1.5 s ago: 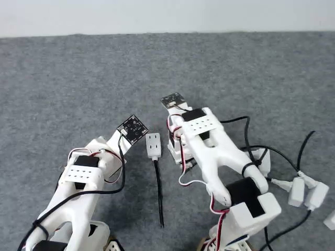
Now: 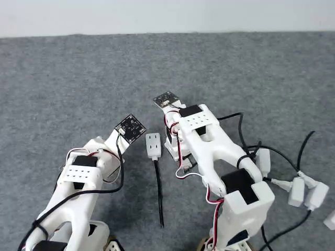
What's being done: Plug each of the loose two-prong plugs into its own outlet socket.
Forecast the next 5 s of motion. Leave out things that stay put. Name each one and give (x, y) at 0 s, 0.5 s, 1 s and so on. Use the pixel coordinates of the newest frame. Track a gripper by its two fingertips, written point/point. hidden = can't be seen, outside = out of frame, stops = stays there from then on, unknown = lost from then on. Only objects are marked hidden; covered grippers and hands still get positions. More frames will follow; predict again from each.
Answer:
white two-prong plug with black cord: (184, 159) (187, 158) (189, 157) (190, 156) (183, 154) (171, 150) (160, 147) (158, 139) (158, 134) stops
left gripper: (106, 159)/(113, 166) (106, 159)/(113, 166) (106, 159)/(113, 166) (104, 158)/(111, 164) (103, 157)/(111, 163) (106, 158)/(113, 164) (108, 158)/(114, 165) (103, 153)/(110, 159) (99, 149)/(107, 154) stops
right gripper: (176, 156)/(188, 150) (179, 155)/(190, 150) (182, 155)/(191, 150) (183, 153)/(191, 149) (176, 151)/(184, 147) (165, 149)/(173, 144) (154, 147)/(162, 142) (153, 140)/(160, 135) (154, 135)/(162, 130) stops

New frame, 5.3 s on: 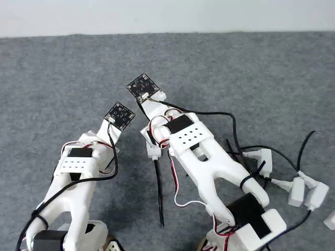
white outlet socket with black cord: (154, 147) (154, 151) (153, 154) (153, 156) (143, 162) (158, 150) (193, 136) (195, 134) (174, 142) (161, 150) (159, 152)
white two-prong plug with black cord: (158, 135) (153, 137) (149, 138) (142, 141) (129, 151) (129, 154) stops
left gripper: (99, 149)/(107, 154) (99, 149)/(107, 154) (99, 149)/(107, 154) (92, 145)/(100, 149) (76, 137)/(85, 139) (77, 136)/(87, 139) (88, 140)/(97, 143) (93, 141)/(101, 145) stops
right gripper: (153, 136)/(161, 131) (150, 139)/(159, 134) (146, 143)/(157, 137) (143, 146)/(154, 140) (133, 156)/(145, 149) (148, 145)/(161, 138) (185, 130)/(199, 126) (188, 128)/(202, 125) (166, 138)/(179, 133) (151, 146)/(165, 140) (148, 141)/(164, 134)

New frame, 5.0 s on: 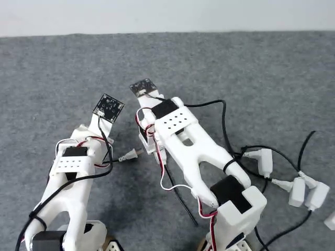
white outlet socket with black cord: (159, 152) (166, 150) (170, 149) stops
white two-prong plug with black cord: (130, 155) (130, 155) (130, 155) (131, 156) (133, 153) (137, 146) (198, 118) (207, 130) (208, 131) (203, 135) (202, 136)
left gripper: (93, 141)/(102, 145) (93, 141)/(102, 145) (88, 139)/(97, 143) (52, 136)/(60, 135) (24, 134)/(32, 129) (24, 134)/(32, 129) (26, 132)/(34, 128) (88, 144)/(96, 148) (93, 144)/(101, 150) stops
right gripper: (147, 141)/(164, 134) (154, 139)/(170, 133) (150, 141)/(165, 133) (137, 154)/(143, 142) (132, 159)/(132, 147) (135, 151)/(135, 142) (193, 116)/(201, 113) (201, 126)/(211, 123) (212, 121)/(226, 120) (204, 128)/(218, 125) (201, 128)/(216, 125)

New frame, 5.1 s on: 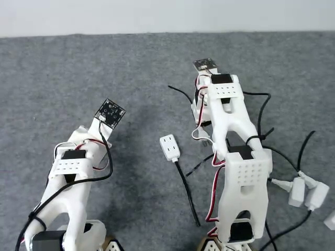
white two-prong plug with black cord: (202, 136) (204, 133) (204, 133) (204, 134) (203, 136) (200, 141) (193, 142) (170, 128) (154, 133) (151, 143) (161, 138)
left gripper: (93, 144)/(101, 150) (93, 144)/(101, 150) (93, 144)/(101, 150) (93, 144)/(101, 150) (93, 144)/(101, 150) (93, 145)/(101, 150) (94, 145)/(101, 150) (97, 144)/(104, 150) (101, 145)/(107, 152) (104, 149)/(110, 156) (105, 151)/(111, 159)
right gripper: (201, 127)/(216, 124) (197, 128)/(211, 124) (196, 129)/(210, 125) (195, 131)/(208, 126) (193, 133)/(206, 128) (192, 138)/(202, 134) (187, 139)/(195, 135) (165, 127)/(172, 123) (149, 133)/(157, 128) (147, 143)/(154, 137) (157, 139)/(164, 133)

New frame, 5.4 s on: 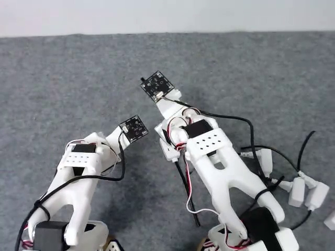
white outlet socket with black cord: (170, 149) (170, 149) (170, 149) (170, 149) (170, 149) (170, 150) (171, 152) (172, 155) (172, 156) (172, 156) hidden
white two-prong plug with black cord: (170, 135) (169, 136) (167, 136) (168, 138) (167, 139) (167, 141) (168, 142) (169, 143) (169, 140) (190, 133) (246, 122)
right gripper: (164, 135)/(172, 130) (163, 136)/(171, 131) (162, 136)/(170, 131) (163, 138)/(170, 133) (162, 139)/(169, 134) (162, 141)/(169, 135) (163, 142)/(170, 137) (163, 143)/(171, 138) (164, 141)/(171, 136) (185, 135)/(193, 131) (241, 123)/(249, 123)

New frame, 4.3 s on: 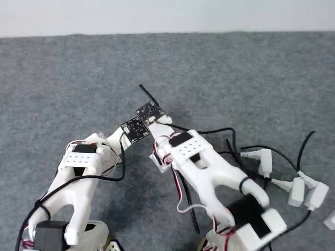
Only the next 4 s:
white outlet socket with black cord: (172, 156) hidden hidden hidden hidden hidden (318, 165) stops
white two-prong plug with black cord: (168, 137) (224, 127) (279, 116) hidden hidden hidden (325, 153) stops
left gripper: (107, 154)/(113, 162) (107, 154)/(112, 161) (106, 154)/(112, 161) (97, 148)/(103, 153) (85, 142)/(91, 143) (78, 140)/(83, 139) (86, 153)/(91, 154) (91, 156)/(96, 157) (92, 157)/(97, 158)
right gripper: (163, 139)/(171, 134) (219, 128)/(227, 126) (274, 116)/(283, 118) (297, 124)/(305, 128) (311, 137)/(320, 143) (313, 147)/(323, 153) (257, 148)/(268, 149) (216, 155)/(225, 152) (217, 160)/(223, 158)

